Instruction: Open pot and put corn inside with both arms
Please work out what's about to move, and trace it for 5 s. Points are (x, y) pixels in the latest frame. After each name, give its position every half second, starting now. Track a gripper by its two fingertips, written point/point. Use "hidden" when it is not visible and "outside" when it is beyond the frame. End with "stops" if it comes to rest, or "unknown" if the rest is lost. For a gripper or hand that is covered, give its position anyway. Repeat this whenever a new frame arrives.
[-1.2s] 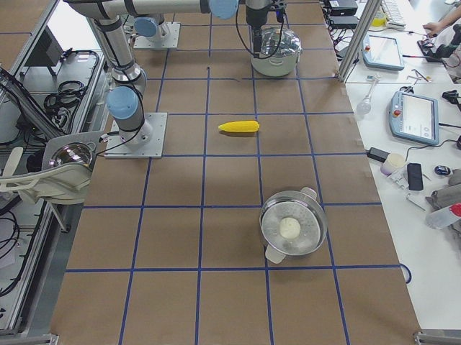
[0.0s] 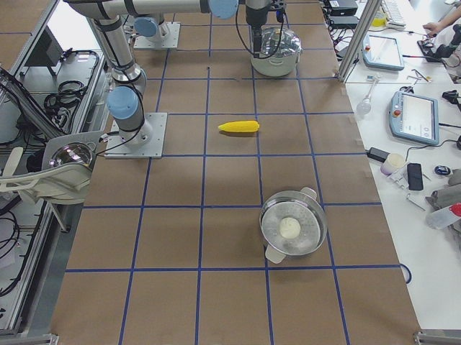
left gripper: (256, 58)/(256, 52) (256, 58)/(256, 52) (256, 58)/(256, 52) (256, 58)/(256, 52) (256, 59)/(256, 53) (254, 68)/(254, 62) (251, 81)/(252, 75) (247, 106)/(247, 100) (243, 124)/(244, 118) (243, 126)/(244, 119) (243, 128)/(244, 121)
right gripper: (280, 22)/(279, 18) (280, 22)/(279, 18) (280, 22)/(279, 18) (280, 22)/(279, 18) (280, 22)/(279, 18) outside outside outside (281, 34)/(281, 28) stops

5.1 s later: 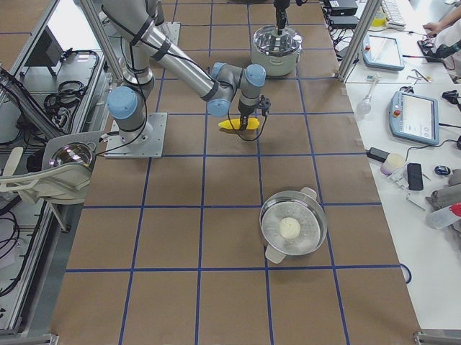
yellow corn cob: (239, 124) (256, 99) (272, 73) (286, 46) (287, 41) (282, 47) (278, 52) stops
glass pot lid: (277, 38) hidden hidden hidden hidden hidden (254, 20) hidden hidden hidden hidden
left gripper: (243, 129)/(243, 121) (258, 103)/(258, 96) (273, 78)/(273, 71) (288, 50)/(287, 44) (290, 41)/(290, 35) (288, 40)/(287, 34) (282, 41)/(282, 35) (269, 50)/(269, 44) (256, 59)/(256, 53) (244, 67)/(246, 60) (242, 67)/(243, 61)

